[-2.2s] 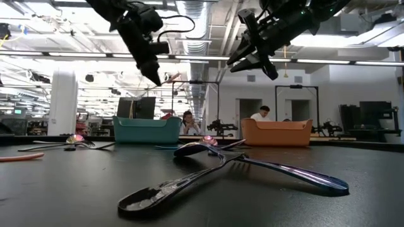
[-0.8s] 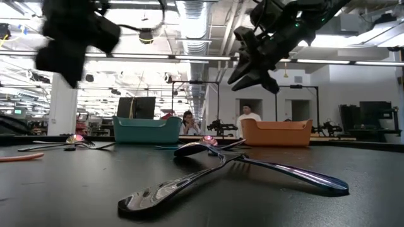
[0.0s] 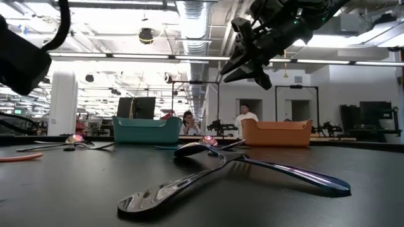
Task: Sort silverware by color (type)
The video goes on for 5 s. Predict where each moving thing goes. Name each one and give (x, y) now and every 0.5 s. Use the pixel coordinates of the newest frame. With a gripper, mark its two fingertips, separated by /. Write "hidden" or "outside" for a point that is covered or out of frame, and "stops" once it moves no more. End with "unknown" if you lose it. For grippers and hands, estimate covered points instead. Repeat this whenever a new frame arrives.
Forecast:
copper utensil: (13, 158) (8, 160) (13, 158) (13, 158) (13, 158) (13, 158) (13, 158) (13, 158) (12, 158) (13, 160) (42, 146)
robot's left gripper: outside outside outside (92, 96)/(92, 96) (103, 92)/(103, 92) (91, 86)/(93, 82) (4, 103)/(7, 96) outside outside outside outside
robot's right gripper: (221, 72)/(224, 80) (220, 71)/(224, 79) (220, 71)/(224, 78) (220, 70)/(223, 78) (219, 67)/(222, 75) (219, 58)/(221, 70) (218, 60)/(221, 72) (218, 62)/(221, 73) stops

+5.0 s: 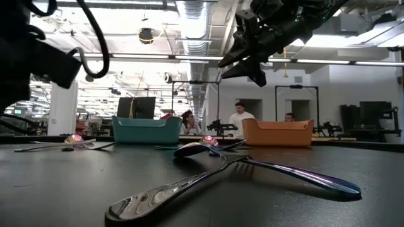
copper utensil: (42, 146) (48, 115) (112, 98) (147, 85) (144, 91) hidden hidden hidden hidden hidden hidden
robot's left gripper: outside (57, 117)/(57, 117) (113, 103)/(113, 103) (145, 90)/(145, 90) (148, 86)/(148, 87) (139, 94)/(141, 96) (140, 88)/(142, 86) (124, 95)/(124, 92) (124, 93)/(125, 90) (123, 78)/(125, 75) (127, 66)/(130, 62)
robot's right gripper: (219, 65)/(222, 75) (219, 65)/(222, 76) (219, 65)/(223, 76) (214, 57)/(218, 68) (210, 49)/(215, 60) (207, 41)/(213, 53) (205, 36)/(210, 49) (211, 44)/(218, 55) (208, 104)/(218, 110) (207, 113)/(215, 116) (204, 121)/(212, 124)

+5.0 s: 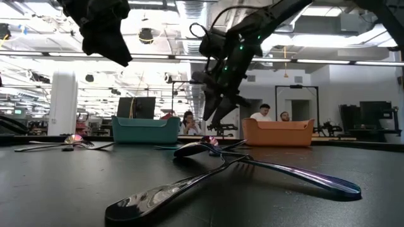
iridescent spoon: (210, 144) (211, 146) (213, 146) (212, 146) (212, 146) (212, 146) (208, 144) (208, 116) (210, 82) (240, 81) (251, 103)
iridescent knife: (201, 146) (202, 146) (202, 146) (201, 146) (201, 146) (201, 146) (201, 144) (215, 133) (232, 120) (246, 146) (246, 146)
silver utensil: (225, 147) (225, 147) (224, 147) (221, 147) (221, 147) (221, 147) (221, 144) (228, 140) (237, 136) (281, 147) (280, 148)
robot's right gripper: (204, 121)/(212, 124) (204, 139)/(213, 142) (204, 139)/(210, 141) (196, 134)/(201, 136) (195, 134)/(195, 134) (187, 128)/(194, 131) (195, 142)/(201, 144) (194, 140)/(194, 140) (189, 68)/(189, 68) (219, 69)/(219, 69) (230, 90)/(230, 90)

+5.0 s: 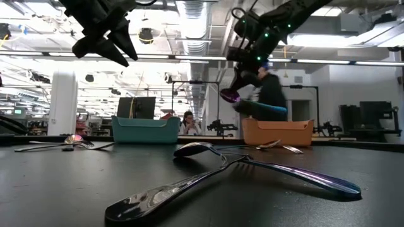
iridescent spoon: (251, 103) (263, 101) (262, 108) (261, 116) (260, 123) (260, 123) (263, 124) (266, 124) stops
iridescent knife: (246, 146) (246, 146) (246, 146) (246, 146) (246, 146) (246, 146) (232, 148) (226, 148) stops
silver utensil: (280, 148) (280, 148) (280, 148) (280, 148) (280, 148) (284, 148) (275, 134) (361, 78) hidden hidden hidden
robot's left gripper: (129, 66)/(136, 60) (130, 66)/(138, 61) (130, 71)/(138, 66) (137, 72)/(145, 67) (149, 71)/(156, 65) (152, 70)/(160, 63) (151, 69)/(159, 63) (148, 67)/(156, 63) (144, 67)/(153, 64) (143, 72)/(152, 69) (151, 70)/(159, 66)
robot's right gripper: (230, 90)/(230, 90) (243, 89)/(243, 89) (244, 90)/(244, 91) (261, 117)/(263, 120) (264, 134)/(269, 135) (272, 157)/(278, 156) (279, 136)/(279, 136) (369, 79)/(369, 80) outside outside outside

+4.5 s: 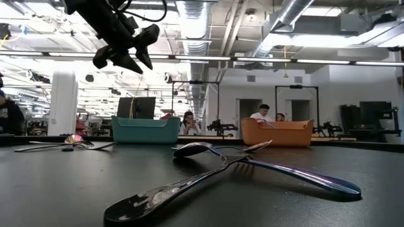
iridescent knife: (226, 148) (226, 148) (226, 148) (226, 148) (226, 148) (240, 131) (255, 96) (269, 110) hidden hidden hidden
robot's left gripper: (143, 72)/(152, 69) (151, 70)/(159, 66) (155, 69)/(163, 63) (155, 64)/(161, 55) (149, 66)/(155, 57) (144, 68)/(151, 60) (140, 72)/(147, 64) (110, 85)/(119, 79) (98, 94)/(109, 90) (72, 131)/(84, 130) (63, 139)/(76, 139)
robot's right gripper: outside outside (287, 66)/(284, 73) (234, 112)/(234, 115) (226, 148)/(228, 149) (240, 132)/(240, 132) (255, 96)/(255, 96) (269, 109)/(269, 109) (265, 108)/(269, 109) (252, 75)/(255, 80) (252, 72)/(255, 77)

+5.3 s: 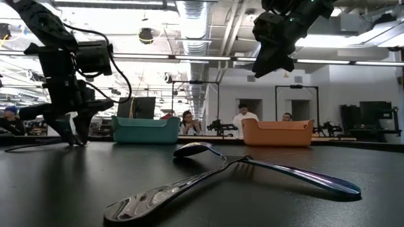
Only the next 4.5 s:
iridescent spoon: (74, 143) (107, 140) (172, 81) (183, 53) (199, 57) (214, 61) (230, 66) (270, 78) (270, 103) hidden
silver fork: (45, 145) (56, 143) (76, 149) stops
silver fork: (71, 142) (100, 135) (143, 150) stops
robot's left gripper: (74, 145)/(84, 144) (105, 137)/(105, 137) (168, 72)/(168, 72) (178, 46)/(178, 46) (180, 37)/(180, 37) (180, 39)/(180, 39) (178, 44)/(178, 42) (172, 59)/(174, 55) (167, 70)/(170, 66) (164, 75)/(167, 72)
robot's right gripper: (252, 71)/(255, 76) (253, 71)/(256, 77) (233, 51)/(237, 59) (195, 30)/(200, 47) (181, 33)/(183, 43) (180, 39)/(180, 41) (215, 54)/(215, 55) (258, 62)/(259, 62) (262, 83)/(263, 81) (255, 84)/(260, 85)

